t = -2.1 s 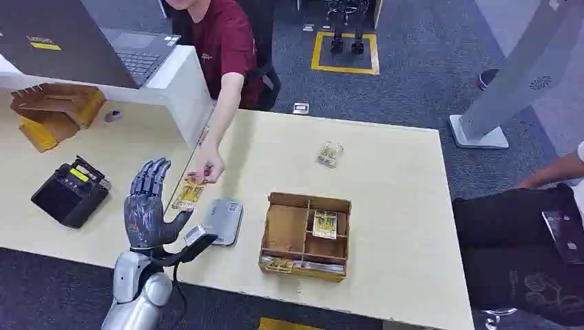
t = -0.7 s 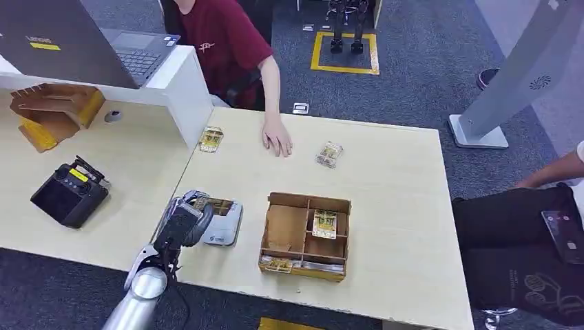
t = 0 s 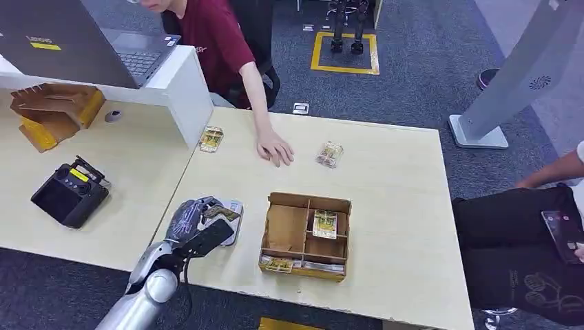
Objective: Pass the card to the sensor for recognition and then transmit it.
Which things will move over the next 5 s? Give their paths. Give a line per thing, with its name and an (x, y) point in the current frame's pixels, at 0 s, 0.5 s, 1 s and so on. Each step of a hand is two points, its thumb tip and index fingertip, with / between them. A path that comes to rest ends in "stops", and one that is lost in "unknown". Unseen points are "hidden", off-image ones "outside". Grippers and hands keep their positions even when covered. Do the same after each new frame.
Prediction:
yellow printed card: (222, 213) (220, 211) (217, 206) (215, 204) (215, 204) (211, 200) (191, 173) (173, 151) (162, 144) (162, 142) (179, 129)
robot hand: (224, 217)/(217, 201) (222, 214)/(215, 199) (217, 210)/(211, 194) (216, 207)/(211, 194) (216, 207)/(211, 194) (213, 202)/(206, 190) (191, 176)/(180, 165) (172, 153)/(156, 144) (163, 146)/(142, 138) (165, 144)/(144, 136) (180, 148)/(152, 139)
human hand on the left: (260, 156)/(277, 166) (261, 157)/(278, 166) (261, 157)/(278, 166) (261, 157)/(278, 167) (261, 157)/(278, 167) (261, 157)/(277, 165) (258, 151)/(268, 158) (242, 141)/(248, 147) (172, 114)/(182, 125) (185, 133)/(184, 138) (198, 126)/(201, 130)
human hand on the right: (578, 244)/(576, 253) (561, 258)/(560, 265) (566, 261)/(544, 273) (550, 265)/(531, 279) (551, 265)/(531, 279) (560, 262)/(539, 276) (562, 260)/(549, 273) (564, 254)/(555, 266) (569, 232)/(547, 242) (569, 236)/(547, 245) (576, 262)/(568, 274)

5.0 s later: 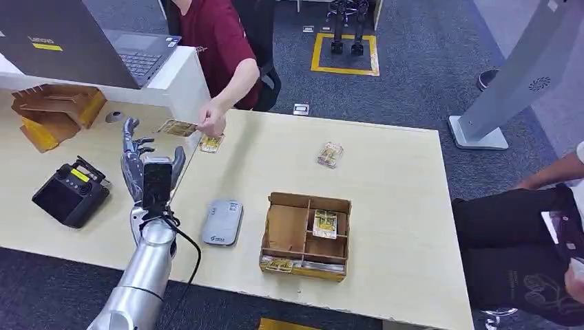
yellow printed card: (179, 129) (209, 127) (208, 133) (207, 136) (206, 138) (206, 140) (206, 140) (207, 138) stops
robot hand: (180, 148)/(152, 139) (170, 156)/(109, 129) (130, 162)/(64, 138) (157, 191)/(102, 152) (198, 228)/(162, 181) (248, 269)/(236, 220) (282, 294)/(282, 245) (289, 294)/(292, 246) (288, 289)/(294, 245) (286, 287)/(293, 243) (286, 284)/(292, 239)
human hand on the left: (198, 126)/(201, 130) (212, 121)/(214, 129) (210, 125)/(214, 132) (205, 127)/(207, 137) (202, 132)/(204, 143) (199, 138)/(203, 148) (198, 141)/(204, 151) (197, 142)/(204, 149) stops
human hand on the right: (576, 262)/(568, 274) outside outside outside outside outside outside (578, 216)/(573, 232) (575, 216)/(570, 232) (573, 216)/(567, 233) (571, 217)/(566, 234)

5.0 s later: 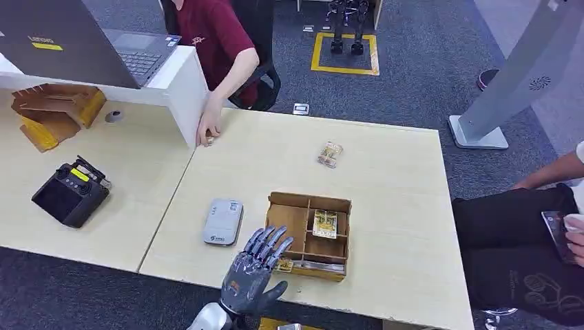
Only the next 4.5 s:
yellow printed card: (208, 135) (211, 129) (211, 129) (211, 128) (210, 126) stops
yellow printed card: (208, 136) (211, 130) (211, 130) (211, 129) (210, 127) (210, 125) (209, 123) (208, 124) (208, 127) (220, 133)
yellow printed card: (277, 264) (277, 264) (277, 264) (277, 264) (277, 263) (276, 261) (276, 260) (267, 239) (249, 206) (221, 159)
robot hand: (286, 284)/(292, 239) (285, 283)/(290, 238) (286, 284)/(291, 239) (287, 286)/(292, 239) (286, 281)/(290, 242) (283, 273)/(285, 246) (280, 265)/(279, 250) (269, 241)/(269, 232) (250, 209)/(252, 201) (218, 162)/(219, 154)
human hand on the left: (199, 139)/(204, 145) (202, 133)/(208, 137) (201, 132)/(207, 136) (199, 130)/(206, 136) (200, 125)/(205, 134) (203, 119)/(205, 132) (205, 112)/(205, 130) (207, 111)/(202, 132) (208, 114)/(198, 134) (214, 115)/(210, 130)
human hand on the right: (571, 217)/(566, 234) (558, 220)/(558, 235) (559, 219)/(559, 234) (559, 218)/(560, 234) outside outside outside outside outside (557, 241)/(547, 248)

